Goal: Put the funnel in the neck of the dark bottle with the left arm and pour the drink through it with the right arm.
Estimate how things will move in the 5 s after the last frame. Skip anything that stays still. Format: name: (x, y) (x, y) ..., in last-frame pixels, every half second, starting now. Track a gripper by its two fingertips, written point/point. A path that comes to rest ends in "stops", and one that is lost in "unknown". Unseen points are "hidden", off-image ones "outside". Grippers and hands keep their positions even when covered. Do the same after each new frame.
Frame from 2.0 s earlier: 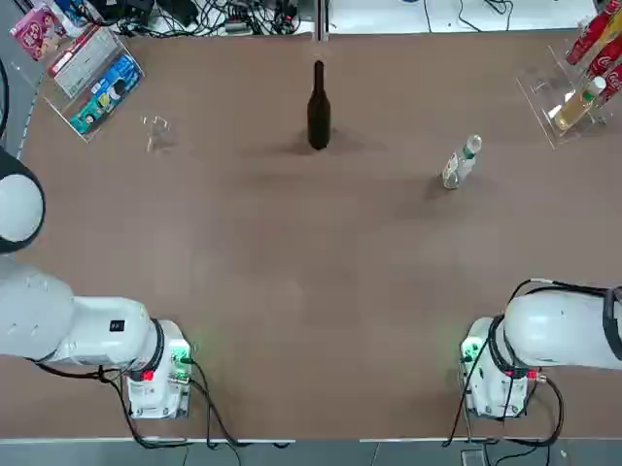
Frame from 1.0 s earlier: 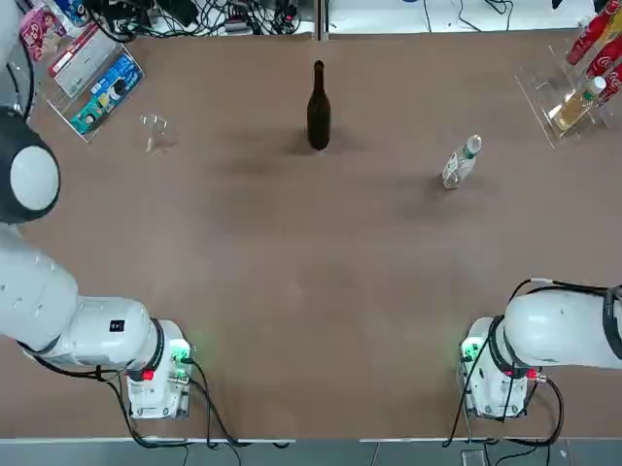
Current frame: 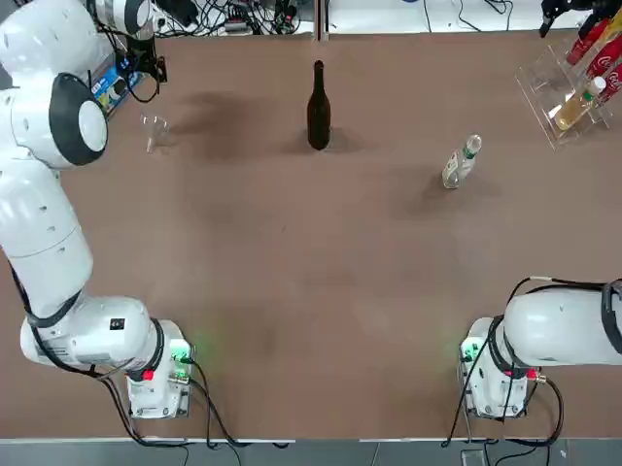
clear glass funnel: (156, 131) (156, 131) (156, 131) (157, 127) (168, 96) (198, 54) (239, 32) (289, 19) (313, 19) (322, 23) (321, 26)
left gripper: (163, 81)/(124, 81) (157, 103)/(124, 103) (153, 112)/(132, 112) (153, 108)/(139, 109) (162, 78)/(149, 80) (189, 38)/(177, 42) (230, 15)/(221, 23) (279, 3)/(270, 13) (302, 5)/(294, 16) (310, 10)/(302, 20) (310, 14)/(303, 24)
right gripper: (542, 36)/(581, 36) (540, 38)/(579, 37) (553, 44)/(593, 45) (553, 45)/(589, 42) (558, 51)/(577, 43) (560, 76)/(562, 62) (538, 111)/(532, 86) (513, 151)/(503, 121) (500, 173)/(491, 143) (488, 180)/(482, 149) (477, 181)/(473, 152)

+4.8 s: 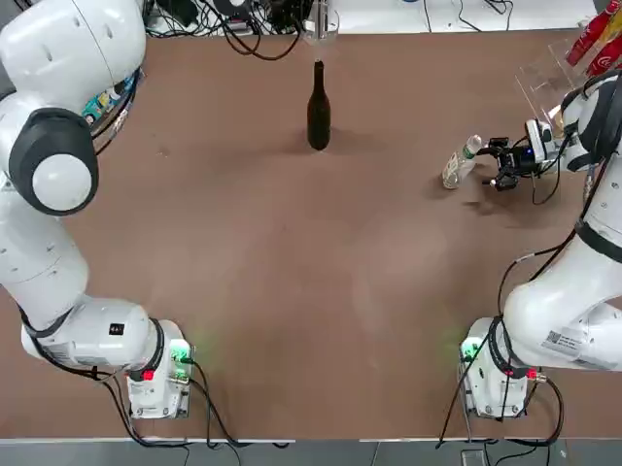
clear glass funnel: (321, 25) (322, 28) (323, 30) (324, 32) (323, 34) (321, 37) (321, 41) stops
clear plastic drink bottle: (461, 164) (461, 164) (461, 164) (461, 164) (461, 164) (461, 163) (460, 162) (465, 140) (474, 108) (466, 75) (445, 54)
left gripper: (310, 13)/(302, 23) (311, 16)/(303, 26) (312, 18)/(304, 28) (313, 19)/(305, 30) (312, 21)/(305, 32) (311, 25)/(303, 36) (312, 25)/(299, 43) (315, 11)/(290, 39) (298, 3)/(269, 34) (282, 8)/(256, 40) (280, 18)/(257, 50)
right gripper: (482, 183)/(476, 152) (470, 179)/(467, 150) (466, 180)/(463, 152) (461, 180)/(458, 154) (459, 178)/(457, 156) (456, 174)/(456, 157) (455, 171)/(456, 156) (460, 151)/(461, 135) (469, 122)/(470, 105) (462, 90)/(462, 75) (441, 68)/(441, 55)

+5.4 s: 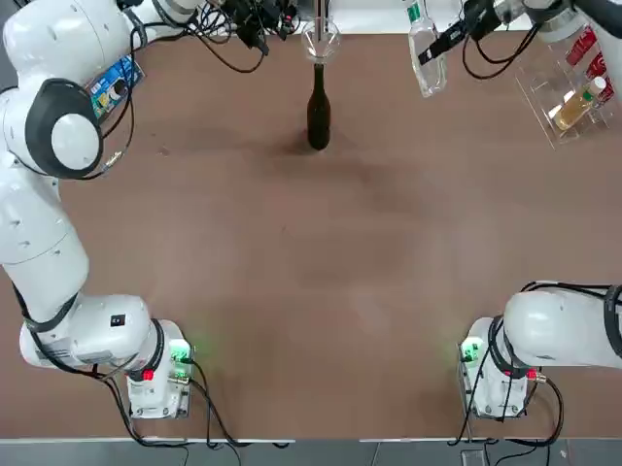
clear plastic drink bottle: (425, 50) (411, 54) (394, 56) (384, 58) (371, 62) (360, 67) (352, 72) (343, 77) (331, 83) (326, 85) (323, 84)
left gripper: (289, 24)/(266, 53) (294, 32)/(287, 53) (298, 55)/(295, 75) (306, 46)/(304, 75) (314, 39)/(311, 74) (322, 44)/(315, 77) (325, 49)/(317, 78) stops
right gripper: (420, 61)/(423, 50) (405, 63)/(410, 45) (386, 63)/(391, 45) (374, 63)/(381, 45) (360, 67)/(369, 50) (349, 72)/(366, 62) (340, 77)/(365, 72) (331, 81)/(359, 79) (320, 85)/(347, 84) (315, 87)/(342, 84) (313, 87)/(340, 83)

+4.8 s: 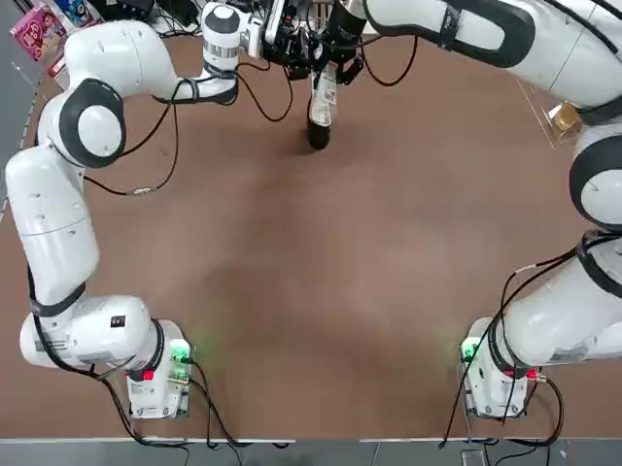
clear plastic drink bottle: (325, 84) (322, 84) (318, 83) (316, 82) (318, 79) (323, 74) (334, 66) (373, 45) (416, 22) (461, 18) (494, 43)
left gripper: (325, 51)/(319, 74) (325, 51)/(319, 74) (325, 51)/(319, 74) (325, 51)/(319, 74) (325, 51)/(319, 74) (325, 51)/(319, 74) (325, 51)/(319, 74) (325, 48)/(317, 75) (321, 38)/(313, 71) (282, 28)/(273, 63) (225, 21)/(218, 50)
right gripper: (315, 87)/(341, 84) (310, 85)/(337, 83) (306, 84)/(333, 83) (304, 82)/(332, 81) (306, 79)/(334, 76) (311, 74)/(339, 68) (323, 66)/(349, 57) (363, 48)/(384, 35) (408, 27)/(424, 14) (455, 24)/(467, 10) (493, 56)/(496, 39)

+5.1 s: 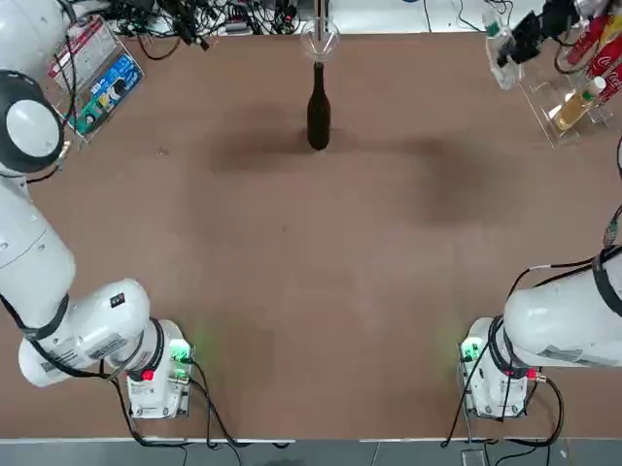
clear plastic drink bottle: (501, 49) (495, 77) (477, 120) (472, 135) (467, 150) (464, 160) (465, 162) stops
left gripper: (214, 19)/(207, 48) (140, 13)/(125, 33) (109, 4)/(89, 21) (110, 8)/(89, 25) (111, 13)/(88, 28) (112, 16)/(87, 30) outside outside outside outside outside
right gripper: (501, 62)/(502, 45) (491, 92)/(491, 73) (471, 137)/(472, 119) (466, 149)/(468, 132) (462, 162)/(463, 146) (459, 170)/(461, 154) (459, 173)/(461, 155) (462, 176)/(462, 154) (472, 179)/(471, 151) (489, 176)/(485, 149) (517, 158)/(511, 136)

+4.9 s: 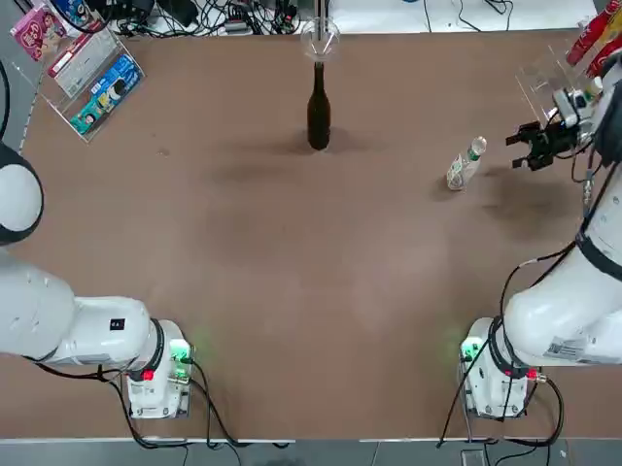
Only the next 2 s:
right gripper: (513, 164)/(506, 141) (533, 133)/(530, 118) (544, 68)/(557, 66) (542, 40)/(571, 42) (548, 23)/(587, 26)

